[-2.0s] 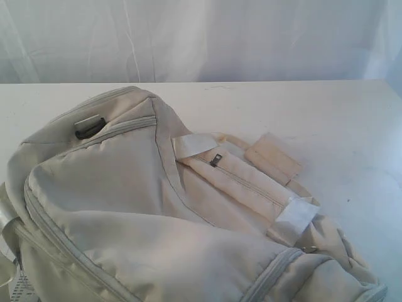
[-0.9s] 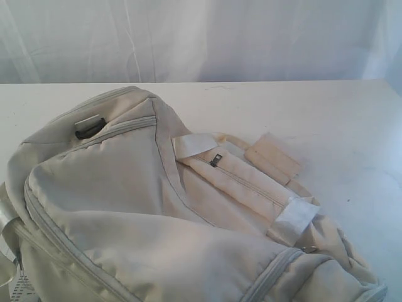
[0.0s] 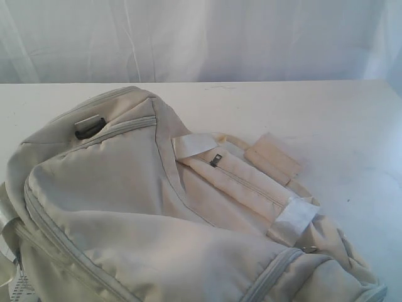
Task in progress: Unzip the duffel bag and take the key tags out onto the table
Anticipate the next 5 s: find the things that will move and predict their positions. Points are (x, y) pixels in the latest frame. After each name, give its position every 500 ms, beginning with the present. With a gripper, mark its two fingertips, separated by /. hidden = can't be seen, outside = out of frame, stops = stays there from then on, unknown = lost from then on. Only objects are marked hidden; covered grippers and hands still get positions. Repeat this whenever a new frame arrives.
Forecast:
beige duffel bag: (170, 217) (170, 217) (170, 217) (170, 217) (170, 217) (170, 217) (170, 217) (170, 217) (179, 213) (177, 202) (175, 201)
robot's left gripper: outside outside (28, 254)/(29, 256) (104, 245)/(105, 248) (114, 246)/(114, 249) (114, 246)/(115, 248) (115, 243)/(116, 246) (115, 244)/(115, 247) (115, 243)/(116, 246) (115, 241)/(116, 243) (116, 234)/(117, 236)
robot's right gripper: outside outside outside outside (362, 212)/(362, 212) (329, 196)/(329, 196) (302, 220)/(315, 220) (275, 224)/(316, 225) (283, 156)/(284, 156) (262, 102)/(263, 101) (247, 83)/(270, 79)

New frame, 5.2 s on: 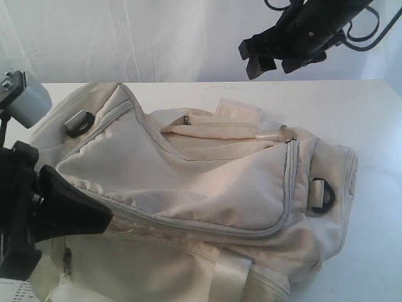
beige duffel bag: (175, 204) (175, 204) (175, 204) (173, 205) (166, 209) (162, 213) (163, 212) (163, 211) (162, 210) stops
robot's left gripper: (108, 218)/(110, 220) (60, 129)/(73, 133) (38, 112)/(75, 123) (62, 147)/(67, 149) (41, 173)/(46, 174) (37, 187)/(43, 188) (14, 146)/(53, 155) (104, 101)/(136, 99) (151, 134)/(155, 134) (108, 87)/(114, 88) (149, 65)/(182, 60)
robot's right gripper: (247, 77)/(280, 71) (291, 92)/(322, 86) (313, 162)/(362, 150) (306, 177)/(353, 165) (324, 172)/(330, 171) (318, 137)/(318, 136) (312, 131)/(350, 122) (318, 93)/(361, 88) stops

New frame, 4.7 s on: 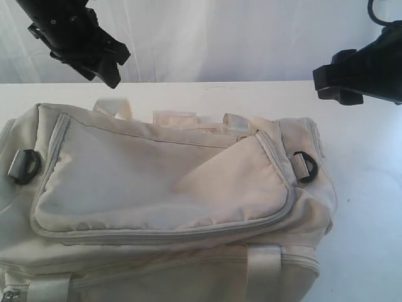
robot's left gripper: (95, 76)/(125, 81) (197, 103)/(227, 96) (231, 127)/(257, 118) (248, 129)/(250, 128) (240, 86)/(242, 85) (239, 84)/(242, 84) (234, 86)/(236, 85) stops
robot's right gripper: (317, 93)/(361, 87) (317, 94)/(360, 89) (317, 94)/(360, 89) (317, 94)/(360, 89) (296, 96)/(335, 88) (220, 118)/(246, 95) (214, 130)/(239, 106) (238, 89)/(239, 88) (264, 110)/(265, 109) (277, 129)/(278, 128) (273, 140)/(274, 140)

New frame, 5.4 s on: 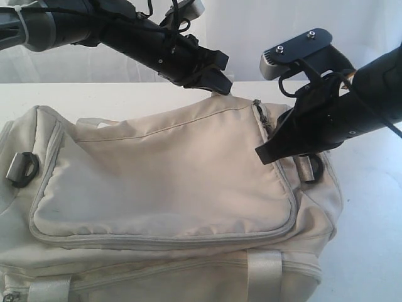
robot's left gripper: (232, 88)/(234, 87) (232, 88)/(234, 87) (232, 88)/(234, 87) (231, 86)/(233, 85) (230, 85)/(232, 85) (195, 82)/(219, 82) (180, 163)/(194, 167) outside outside outside (274, 288)/outside
robot's right gripper: (269, 145)/(279, 139) (278, 145)/(279, 145) (309, 176)/(310, 176) (319, 249)/(320, 249) (286, 275)/(287, 274) (286, 267)/(287, 267) (273, 268)/(298, 255) (314, 181)/(352, 163) (313, 163)/(347, 148) (310, 184)/(344, 178) (300, 166)/(331, 159)

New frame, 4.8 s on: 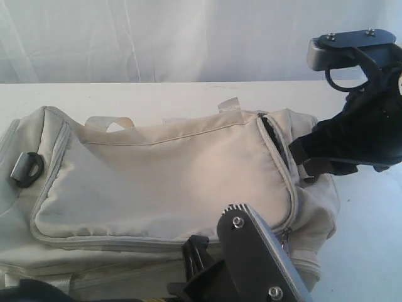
robot's left gripper: (289, 301)/outside (272, 269)/outside (294, 261)/(334, 293) (294, 255)/(320, 273) (286, 250)/(290, 253) (302, 278)/(328, 301) (291, 254)/(340, 296) (296, 257)/(300, 259) (290, 240)/(294, 243) (276, 254)/(314, 282) (290, 242)/(339, 273)
robot's right gripper: (302, 170)/(333, 162) (296, 159)/(327, 152) (294, 155)/(325, 148) stops

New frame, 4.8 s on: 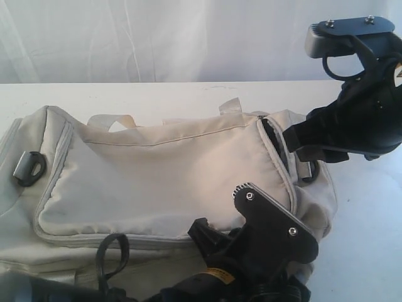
robot's left gripper: (271, 244)/(317, 274) (284, 231)/(330, 260) (269, 243)/(301, 266) (266, 225)/(315, 255) (289, 239)/(295, 242) (291, 214)/(298, 218) (284, 233)/(290, 237) (268, 236)/(274, 240) (215, 269)/(221, 273) (143, 300)/outside (121, 287)/(125, 289)
robot's right gripper: (295, 156)/(325, 149) (295, 157)/(325, 150) (295, 158)/(325, 151) (295, 158)/(325, 151) (295, 158)/(325, 151) (289, 162)/(321, 156) (263, 179)/(299, 176) (281, 181)/(283, 181) (285, 180)/(287, 179) (287, 179)/(289, 178) (297, 176)/(299, 176)

